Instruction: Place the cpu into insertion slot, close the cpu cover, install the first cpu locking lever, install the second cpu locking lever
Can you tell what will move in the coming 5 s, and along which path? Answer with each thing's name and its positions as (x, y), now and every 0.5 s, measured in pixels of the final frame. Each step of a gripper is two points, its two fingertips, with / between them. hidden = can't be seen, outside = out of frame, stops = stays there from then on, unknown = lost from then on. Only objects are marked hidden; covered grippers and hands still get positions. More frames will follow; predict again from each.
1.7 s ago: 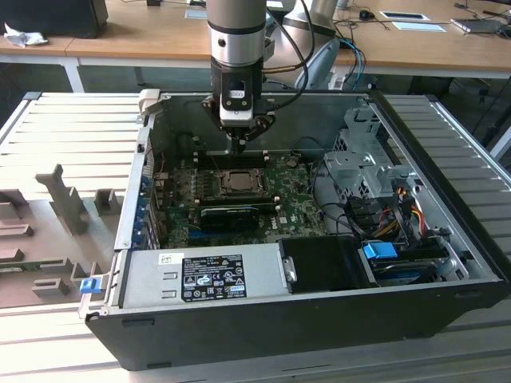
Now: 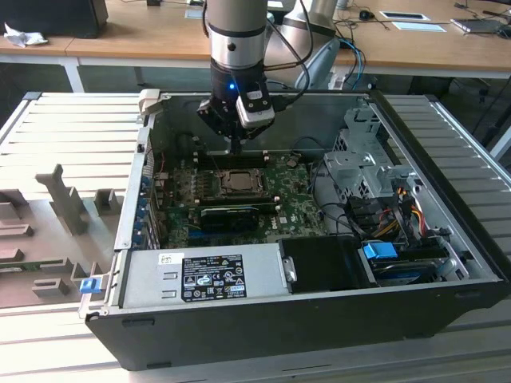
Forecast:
gripper: (238, 160)/(238, 160) (237, 161)/(237, 161) (228, 162)/(228, 162) (217, 163)/(217, 163) (207, 164)/(206, 164) (202, 165)/(202, 165) (201, 164)/(201, 164) (201, 159)/(201, 159) (207, 158)/(206, 158) (212, 158)/(211, 158) (214, 158)/(213, 158)

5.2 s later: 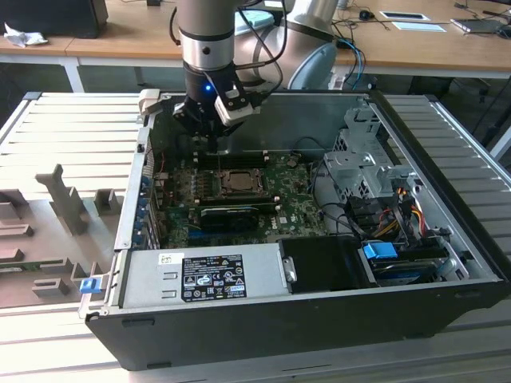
metal cpu locking lever: (219, 158) (220, 158) (232, 161) (236, 163) stops
gripper: (215, 158)/(214, 158) (217, 158)/(217, 158) (220, 158)/(219, 158) (221, 158)/(221, 158) (224, 158)/(224, 158) (227, 158)/(227, 158) (230, 160)/(229, 160) (232, 164)/(231, 164) (234, 166)/(234, 166) stops

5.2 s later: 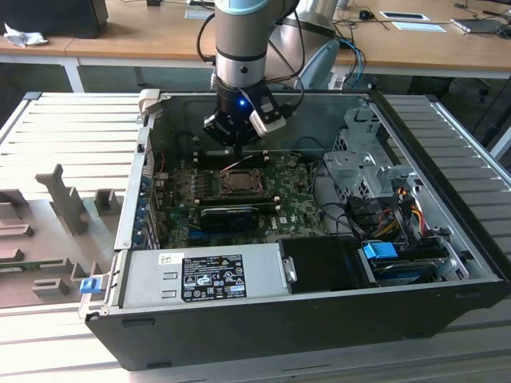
gripper: (239, 165)/(239, 165) (242, 165)/(242, 165) (245, 166)/(245, 166) (247, 167)/(247, 167) (248, 168)/(248, 168) (248, 169)/(248, 169) (248, 169)/(248, 169) stops

